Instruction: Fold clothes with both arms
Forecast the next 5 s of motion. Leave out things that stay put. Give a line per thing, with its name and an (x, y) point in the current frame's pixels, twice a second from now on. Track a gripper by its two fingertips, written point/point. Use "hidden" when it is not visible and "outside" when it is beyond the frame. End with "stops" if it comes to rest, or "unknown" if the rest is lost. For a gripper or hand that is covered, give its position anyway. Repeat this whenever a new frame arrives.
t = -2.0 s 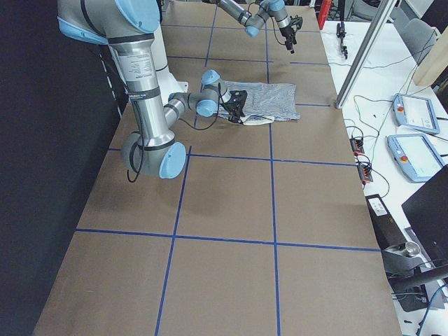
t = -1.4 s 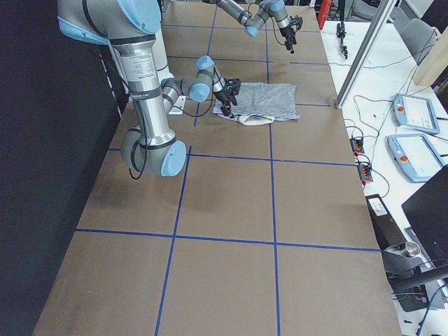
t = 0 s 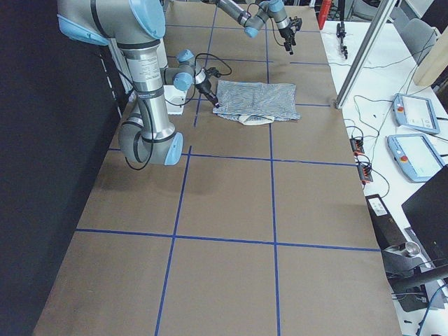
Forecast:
robot's right gripper: (216, 106)/(219, 108) (216, 106)/(219, 107) (217, 107)/(219, 108) (219, 107)/(219, 107) (220, 117)/(220, 117) (215, 124)/(215, 124) (215, 117)/(218, 123) (227, 105)/(230, 113) (229, 111)/(230, 114) stops

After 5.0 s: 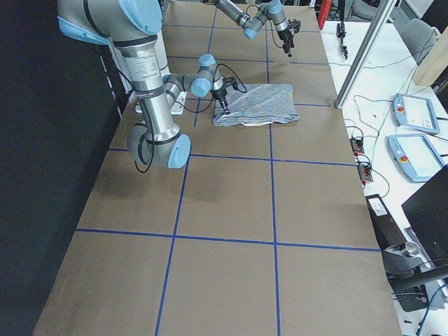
robot's left gripper: (292, 50)/(290, 58) (292, 50)/(290, 58) (292, 50)/(290, 58) (291, 51)/(289, 59) (277, 57)/(276, 62) (242, 70)/(242, 73) (221, 81)/(224, 84) (217, 85)/(219, 88) stops
robot's right gripper: (228, 114)/(228, 114) (228, 117)/(228, 117) (226, 125)/(226, 125) (229, 116)/(231, 123) (231, 109)/(232, 123) stops

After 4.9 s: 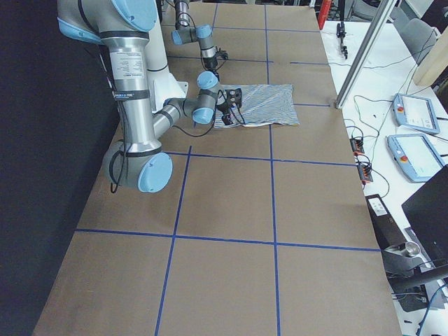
striped shirt: (255, 106) (255, 106) (255, 106) (255, 106) (255, 106) (255, 106) (255, 105) (255, 104) (247, 100) (239, 97) (239, 97)
robot's left gripper: (216, 88)/(218, 89) (217, 89)/(217, 89) (217, 88)/(217, 89) (217, 88)/(217, 89) (216, 88)/(217, 89) (216, 88)/(217, 88) (216, 88)/(216, 88) (216, 88)/(216, 88) (209, 72)/(209, 72) (203, 56)/(203, 57) (215, 60)/(215, 61)
robot's right gripper: (232, 108)/(232, 123) (233, 107)/(231, 122) (229, 103)/(224, 113) (223, 110)/(216, 117) (221, 113)/(215, 121) (220, 115)/(214, 122) (220, 116)/(216, 121) (219, 115)/(219, 115) (219, 98)/(219, 99) (214, 86)/(214, 86) (229, 87)/(229, 87)

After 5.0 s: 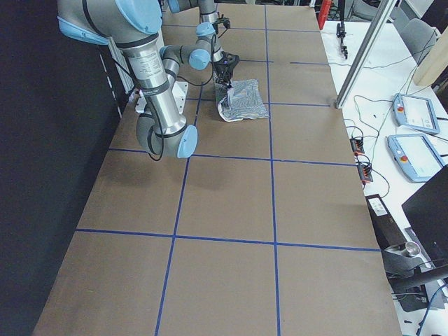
robot's left gripper: (216, 61)/(216, 61) (232, 65)/(232, 65) (243, 71)/(243, 71) (247, 76)/(247, 76) (248, 72)/(249, 76) (252, 63)/(253, 70) stops
robot's right gripper: (231, 88)/(231, 88) (249, 97)/(248, 97) (251, 102)/(251, 102) (251, 104)/(251, 104) (252, 98)/(249, 104) (251, 89)/(247, 100) (243, 92)/(241, 102) (235, 97)/(234, 106) (236, 100)/(236, 109) (243, 102)/(243, 110) (256, 102)/(256, 110)

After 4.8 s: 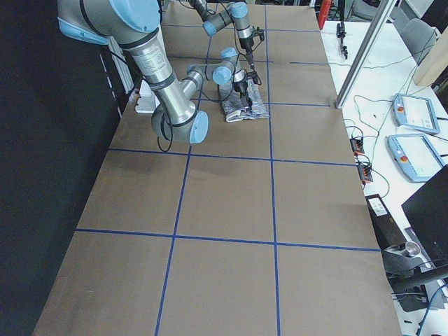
robot's left gripper: (252, 63)/(252, 70) (252, 63)/(252, 70) (248, 66)/(249, 73) (238, 75)/(239, 83) (242, 76)/(244, 85) (261, 71)/(263, 80) (271, 63)/(271, 72) stops
robot's right gripper: (248, 103)/(249, 111) (266, 100)/(266, 108) (278, 95)/(277, 104) (278, 95)/(278, 104) (277, 96)/(277, 106) (276, 98)/(276, 107) (269, 94)/(268, 104) (263, 101)/(262, 109) (262, 105)/(261, 112) (260, 107)/(259, 113) (261, 110)/(261, 110)

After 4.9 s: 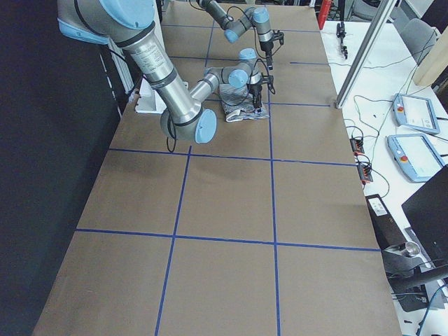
striped shirt: (244, 100) (248, 104) (252, 107) stops
robot's left gripper: (270, 63)/(271, 71) (270, 63)/(270, 71) (270, 63)/(270, 71) (270, 63)/(270, 71) (267, 60)/(267, 67) (262, 40)/(259, 48) (265, 6)/(260, 15) outside/(256, 4) (249, 3)/(249, 7) outside/(248, 5) outside/(249, 4)
robot's right gripper: (261, 110)/(261, 111) (266, 112)/(266, 113) (273, 119)/(273, 119) (275, 115)/(274, 119) (280, 104)/(280, 115) (277, 120)/(281, 133) (269, 161)/(278, 178) (250, 196)/(254, 216) (240, 201)/(242, 223) (239, 205)/(239, 228) (237, 208)/(238, 232)

